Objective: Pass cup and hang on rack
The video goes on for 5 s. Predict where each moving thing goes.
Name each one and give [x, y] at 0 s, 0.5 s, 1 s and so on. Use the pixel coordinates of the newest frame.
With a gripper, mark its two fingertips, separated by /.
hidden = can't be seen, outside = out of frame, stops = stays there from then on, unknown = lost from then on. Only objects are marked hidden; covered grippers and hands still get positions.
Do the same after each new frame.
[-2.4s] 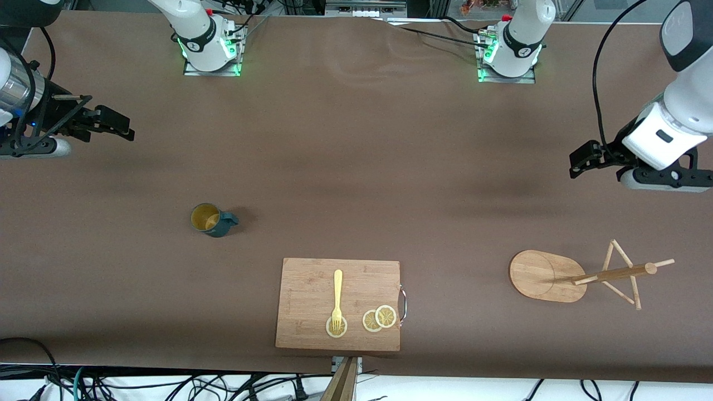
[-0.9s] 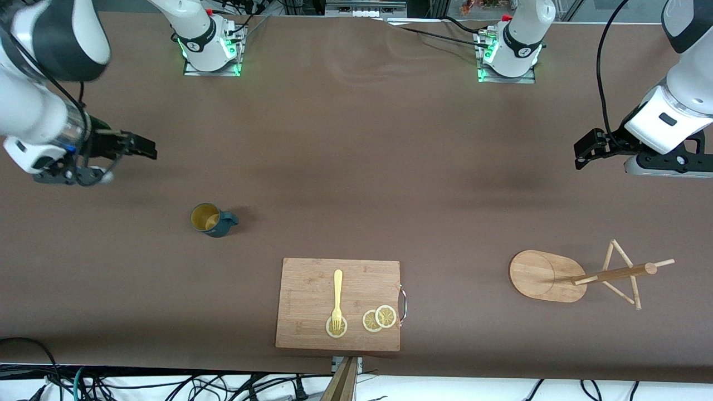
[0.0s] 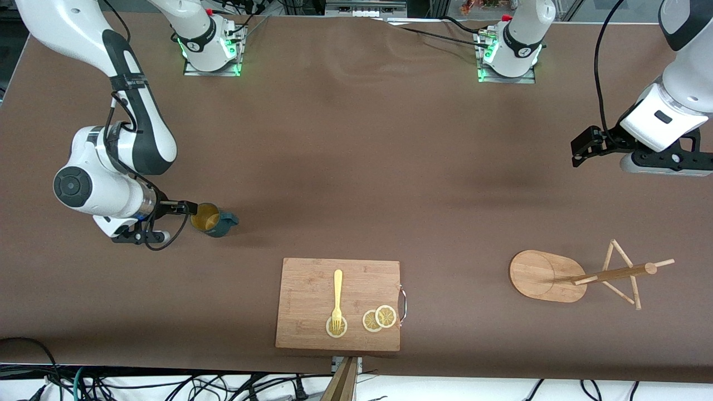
teal cup with yellow interior: [212, 221] [212, 221] [216, 217] [250, 217] [339, 189] [391, 174] [411, 173] [409, 179] stops
robot's left gripper: [575, 163]/[620, 166] [574, 162]/[619, 165] [574, 161]/[618, 165] [573, 161]/[618, 164] [567, 159]/[612, 163] [573, 160]/[617, 163] [561, 162]/[603, 165] [542, 163]/[582, 168] [523, 153]/[557, 171] [495, 155]/[516, 182] [466, 152]/[472, 185]
robot's right gripper: [164, 211]/[193, 211] [174, 216]/[196, 216] [195, 217]/[198, 217] [230, 218]/[231, 218] [318, 189]/[319, 189] [386, 165]/[388, 166] [397, 169]/[398, 169] [393, 176]/[396, 176] [386, 176]/[399, 179] [318, 185]/[352, 193] [205, 201]/[242, 210]

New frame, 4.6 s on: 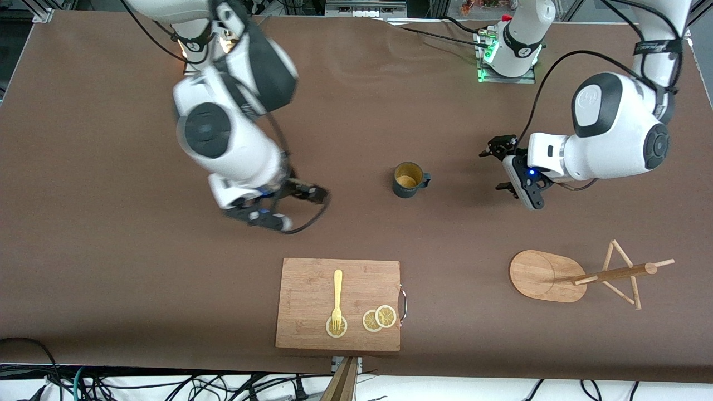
teal cup with yellow interior: [409, 179] [409, 179] [409, 179] [409, 179] [408, 179] [410, 178] [459, 181] [507, 183] [556, 196] [574, 208] [580, 212]
robot's left gripper: [483, 155]/[499, 184] [456, 152]/[459, 184] [439, 163]/[439, 192] [426, 167]/[427, 197] [420, 172]/[421, 190] [419, 177]/[419, 184] [461, 188]/[461, 195] [519, 181]/[519, 188] [574, 185]/[572, 191] [591, 205]/[589, 209] [601, 204]/[598, 207]
robot's right gripper: [284, 190]/[319, 200] [183, 197]/[221, 206] [117, 166]/[157, 171] [92, 149]/[134, 152] [63, 143]/[106, 145] [62, 141]/[106, 142] [60, 143]/[104, 144] [65, 147]/[109, 148] stops

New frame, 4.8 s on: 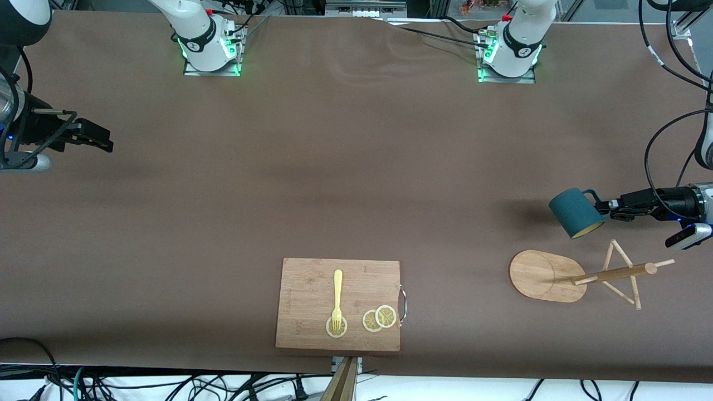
teal cup with yellow interior: [577, 212] [585, 212] [595, 214] [607, 223] [613, 234] [619, 244] [613, 246] [607, 247] stops
robot's left gripper: [596, 206]/[593, 209] [605, 206]/[601, 209] [614, 207]/[610, 209] [627, 215]/[621, 217] [628, 230]/[621, 230] [637, 236]/[630, 236] [646, 234]/[629, 234] [660, 222]/[636, 225] [651, 206]/[652, 212] [625, 192]/[654, 205] [594, 192]/[639, 207]

